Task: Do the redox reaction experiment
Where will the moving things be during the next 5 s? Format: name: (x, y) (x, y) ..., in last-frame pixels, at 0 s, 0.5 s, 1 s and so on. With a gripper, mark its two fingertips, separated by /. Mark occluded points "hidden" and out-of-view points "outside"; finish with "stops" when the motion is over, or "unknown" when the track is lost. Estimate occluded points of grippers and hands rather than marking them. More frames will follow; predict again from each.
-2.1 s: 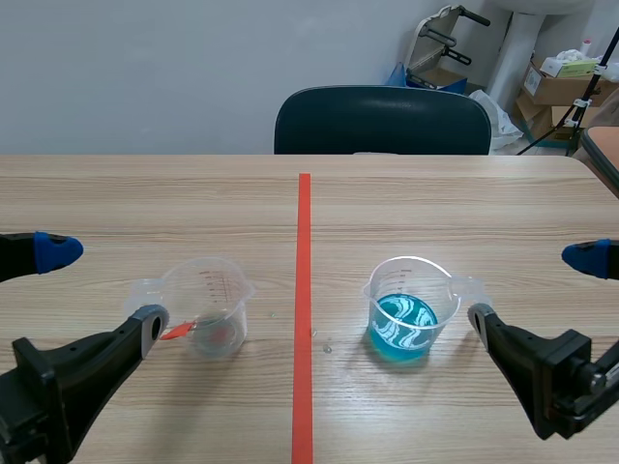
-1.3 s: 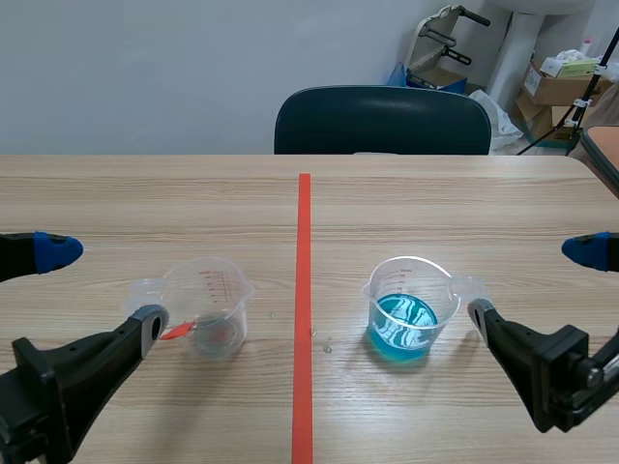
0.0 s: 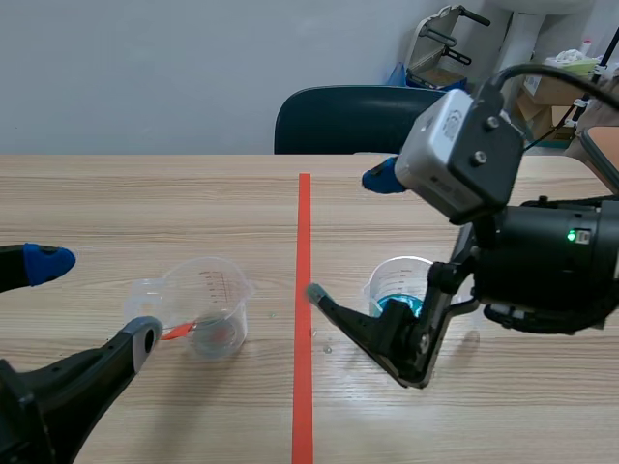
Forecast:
metal strip with red tab: (203, 326) (203, 326) (203, 326) (203, 326) (200, 313) (200, 307) (203, 259) (193, 201) (176, 171) (170, 158) (171, 157)
robot's left gripper: (66, 265)/(144, 318) outside/(21, 417) outside outside outside outside outside outside outside outside outside
robot's right gripper: (317, 284)/(372, 185) (257, 327)/(291, 216) (194, 369)/(210, 249) (178, 340)/(186, 272) (174, 293)/(174, 291) (174, 279)/(175, 277) (184, 200)/(185, 198) (164, 116)/(165, 115) (132, 29)/(134, 28) (136, 35)/(138, 33) (136, 35)/(138, 33)

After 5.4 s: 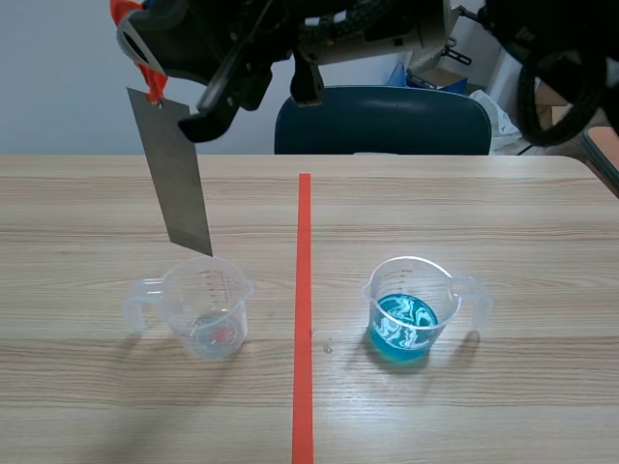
metal strip with red tab: (171, 157) (171, 157) (171, 157) (170, 156) (169, 154) (168, 154) (168, 154) (216, 147) (264, 140) (347, 141) (436, 147)
robot's right gripper: (136, 35)/(138, 33) (136, 35)/(138, 33) (136, 35)/(138, 33) (134, 32)/(136, 31) (134, 32)/(136, 30) (133, 30)/(135, 29) (134, 31)/(135, 29) (140, 35)/(142, 33) (245, 17)/(246, 16) (356, 27)/(357, 26) (456, 37)/(457, 35)

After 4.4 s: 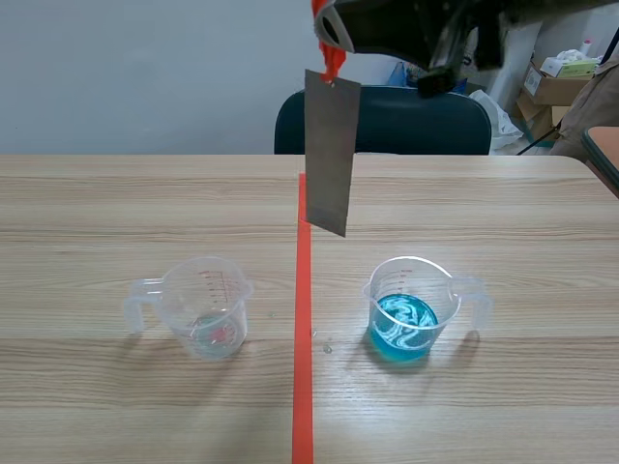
metal strip with red tab: (330, 140) (418, 146) (452, 167) (447, 184) (438, 179) (434, 196) stops
robot's right gripper: (331, 22)/(332, 21) (437, 37)/(438, 36) (467, 88)/(468, 87) (465, 86)/(466, 84) (458, 78)/(459, 77) (449, 98)/(450, 97) stops

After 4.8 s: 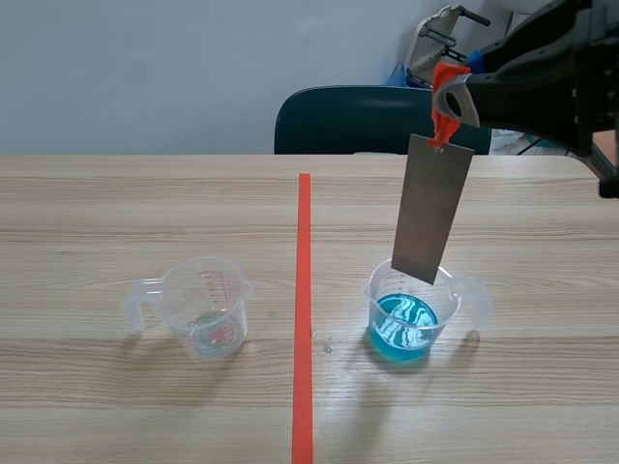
robot's left gripper: outside outside outside outside (5, 295)/(5, 295) (209, 267)/(209, 267) (317, 241)/(317, 241) (333, 244)/(333, 244) (350, 236)/(350, 236) (349, 239)/(349, 239) (312, 228)/(358, 270)

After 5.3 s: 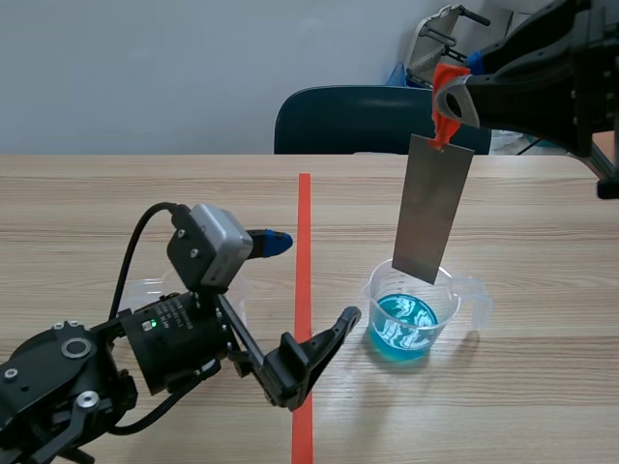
robot's left gripper: (289, 247)/(350, 306) (234, 249)/(292, 318) (215, 272)/(273, 358) (216, 282)/(274, 372) stops

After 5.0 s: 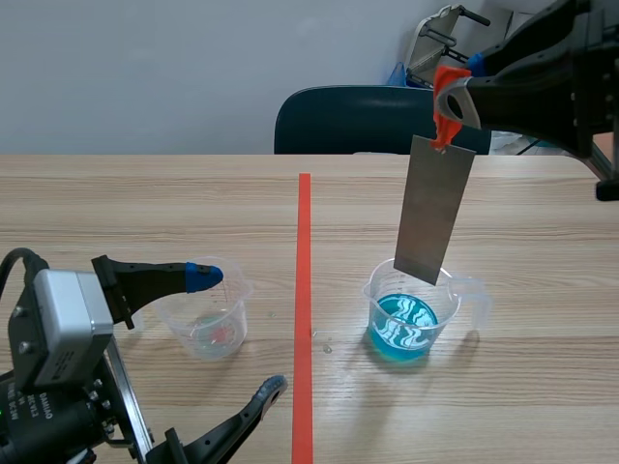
metal strip with red tab: (433, 198) (430, 218) (428, 241) (428, 258) (426, 262) (428, 266) (425, 269) stops
robot's right gripper: (449, 97)/(450, 95) (443, 105)/(444, 103) (431, 168)/(432, 166) (433, 198)/(433, 196) (436, 197)/(436, 196) (437, 198)/(438, 197) (437, 205)/(438, 204) (428, 207)/(428, 206) stops

